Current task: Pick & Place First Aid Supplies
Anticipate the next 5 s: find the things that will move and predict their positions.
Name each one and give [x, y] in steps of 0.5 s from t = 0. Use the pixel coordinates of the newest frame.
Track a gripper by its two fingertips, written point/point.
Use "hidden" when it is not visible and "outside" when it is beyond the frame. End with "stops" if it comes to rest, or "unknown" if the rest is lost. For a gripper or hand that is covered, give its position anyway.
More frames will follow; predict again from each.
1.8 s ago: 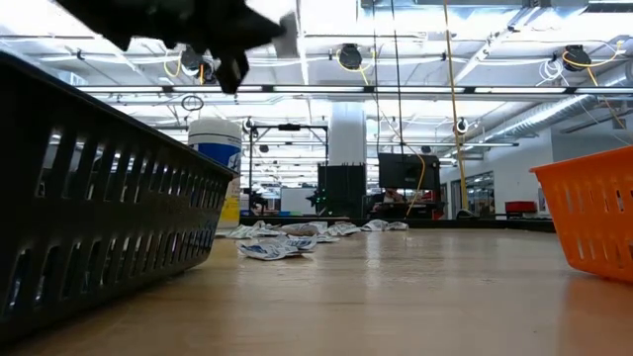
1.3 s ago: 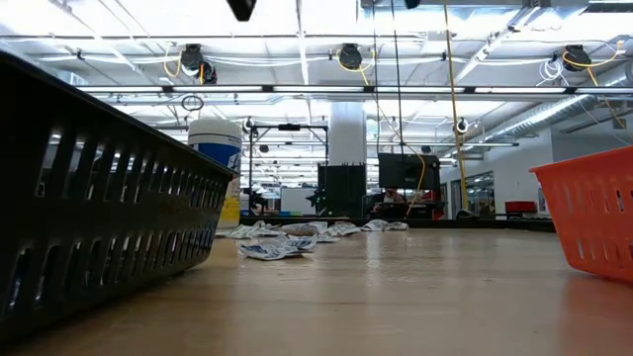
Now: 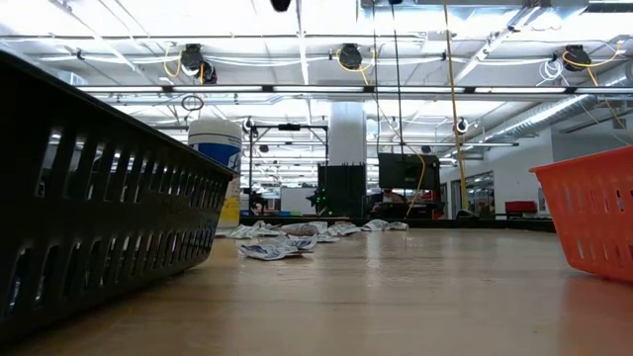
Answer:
robot's left gripper: outside outside outside outside outside outside outside outside [279, 100]/[284, 78] [298, 163]/[314, 148] [293, 229]/[315, 225]
robot's right gripper: outside outside [619, 87]/[619, 87] outside outside outside outside outside/[417, 14] outside outside outside

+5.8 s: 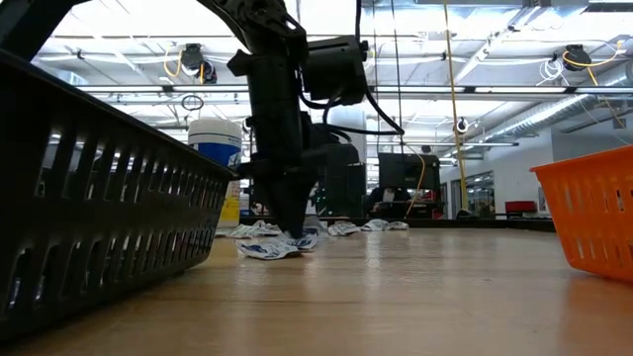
white and blue packet: [307, 232] [268, 166] [245, 126] hidden hidden hidden hidden [557, 86] [590, 94] hidden hidden
robot's left gripper: [275, 255]/[278, 255] [251, 195]/[251, 195] [235, 84]/[235, 84] outside outside outside outside [299, 17]/outside stops
robot's right gripper: outside outside outside outside outside outside outside [440, 62]/[440, 62] [587, 112]/[587, 112] outside outside

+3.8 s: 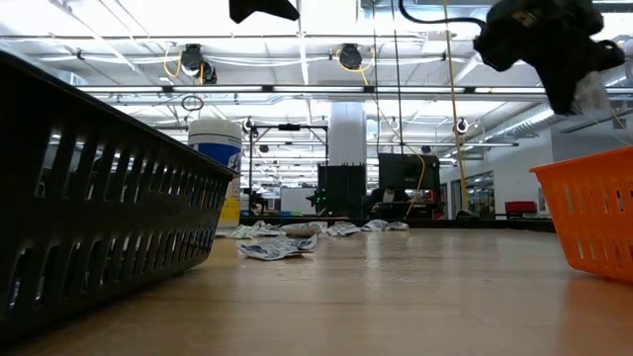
white and blue packet: [292, 243] [292, 243] [292, 243] [292, 243] [292, 243] [292, 243] [292, 243] [292, 243] [289, 237] [301, 182] hidden
robot's left gripper: [300, 16]/outside [300, 15]/outside [300, 15]/outside [300, 15]/outside [288, 16]/outside [278, 22]/outside [279, 121]/[272, 107] [278, 231]/[273, 234] [281, 247]/[278, 250] [277, 219]/[277, 219] [307, 77]/[307, 76]
robot's right gripper: [556, 109]/[556, 109] outside outside outside outside outside outside outside outside outside outside

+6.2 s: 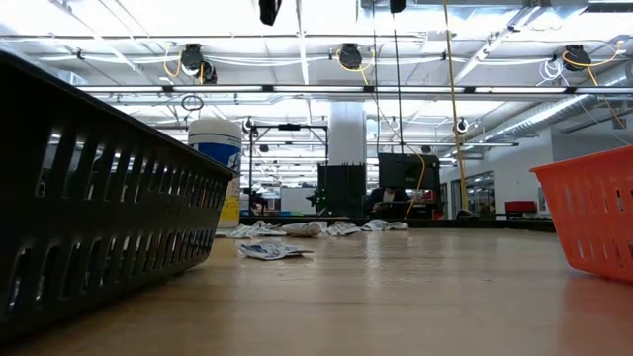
robot's left gripper: outside outside outside [313, 1]/outside outside outside outside outside outside [290, 32]/outside [265, 87]/[279, 57]
robot's right gripper: outside outside outside [567, 108]/[567, 108] outside outside outside outside [471, 1]/[476, 38] outside outside

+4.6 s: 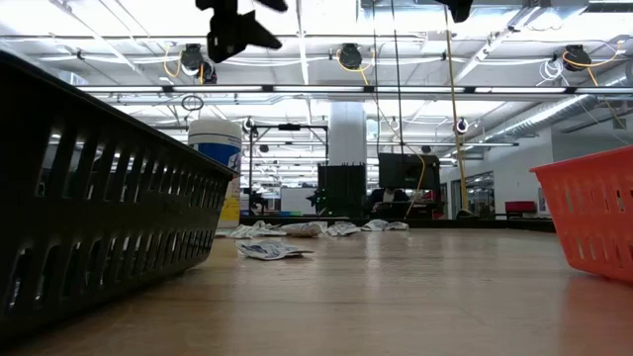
white and blue packet: [272, 250] [272, 250] [272, 250] [272, 250] [270, 250] [267, 202] [264, 143] hidden hidden hidden hidden
robot's left gripper: [282, 44]/[287, 9] [263, 102]/[279, 74] [271, 149]/[297, 127] [267, 198]/[303, 185] [249, 256]/[284, 256] [256, 252]/[258, 252] [275, 170]/[276, 170] [276, 70]/[276, 70] outside outside outside

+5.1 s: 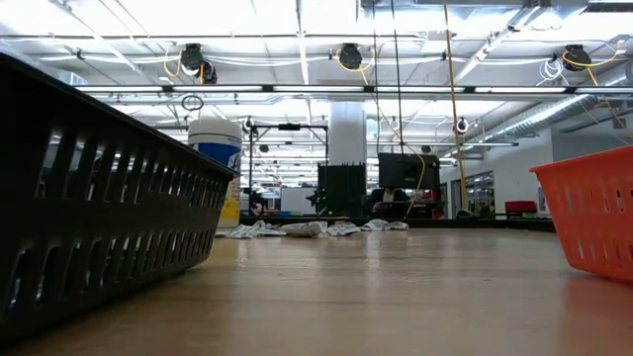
white and blue packet: hidden hidden hidden hidden hidden [468, 52] [586, 86] hidden hidden hidden hidden
robot's right gripper: outside outside outside outside outside [479, 56]/[479, 56] [625, 66]/[625, 66] outside outside outside outside

